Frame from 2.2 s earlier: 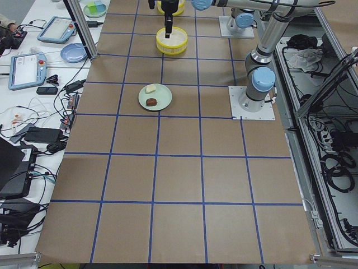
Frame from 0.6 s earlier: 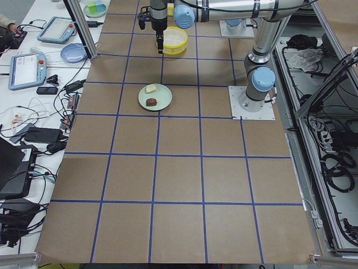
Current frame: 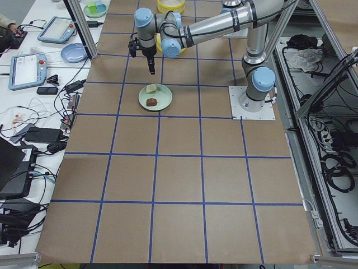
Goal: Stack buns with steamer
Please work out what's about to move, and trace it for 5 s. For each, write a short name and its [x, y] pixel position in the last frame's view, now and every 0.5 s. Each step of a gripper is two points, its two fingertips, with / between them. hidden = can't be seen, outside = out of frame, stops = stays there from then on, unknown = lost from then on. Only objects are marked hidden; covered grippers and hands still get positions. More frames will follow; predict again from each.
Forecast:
white bun: [150, 89] [150, 89] [150, 89] [150, 88] [150, 87] [152, 80] [159, 57] [164, 44] [167, 37] stops
robot's left gripper: [153, 74]/[152, 63] [150, 88]/[148, 76] [152, 94]/[150, 82] [152, 95]/[151, 84] [152, 92]/[151, 88] [153, 83]/[152, 82] [160, 57]/[160, 56] [166, 40]/[166, 39] [168, 37]/[168, 37] [169, 38]/[167, 31] [170, 36]/[167, 26]

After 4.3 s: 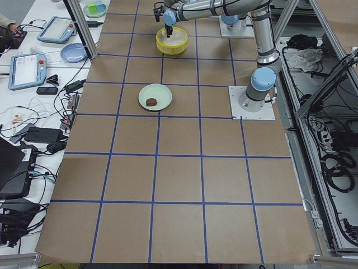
yellow steamer tray: hidden hidden hidden hidden [170, 16] [170, 19] [171, 23] [172, 28] [172, 30] stops
robot's left gripper: [169, 38]/[167, 33] [170, 36]/[167, 26] [168, 35]/[166, 25] [161, 38]/[158, 28] [153, 58]/[150, 47] [152, 90]/[149, 79] [155, 103]/[152, 92] [153, 105]/[150, 94] [152, 104]/[151, 98] [151, 101]/[151, 100] [153, 89]/[153, 88]
robot's right gripper: outside outside outside outside [170, 6]/[170, 5] [171, 17]/[171, 16] [172, 21]/[172, 20] [172, 22]/[172, 21] [171, 23]/[171, 22] [172, 24]/[172, 23] [171, 20]/[171, 15]

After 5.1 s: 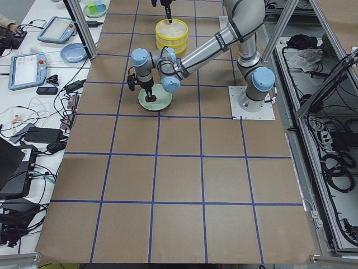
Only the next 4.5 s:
brown bun: [150, 98] [158, 62] [164, 37] [167, 36] [169, 34] stops
robot's left gripper: [153, 87]/[153, 86] [159, 53]/[159, 52] [166, 34]/[166, 33] [171, 31]/[170, 30] [171, 30]/[168, 24] [168, 28]/[163, 17] [163, 30]/[158, 18] [159, 42]/[157, 30] [164, 40]/[162, 29] [167, 40]/[165, 29]
robot's right gripper: [171, 18]/[170, 13] outside outside outside outside outside stops

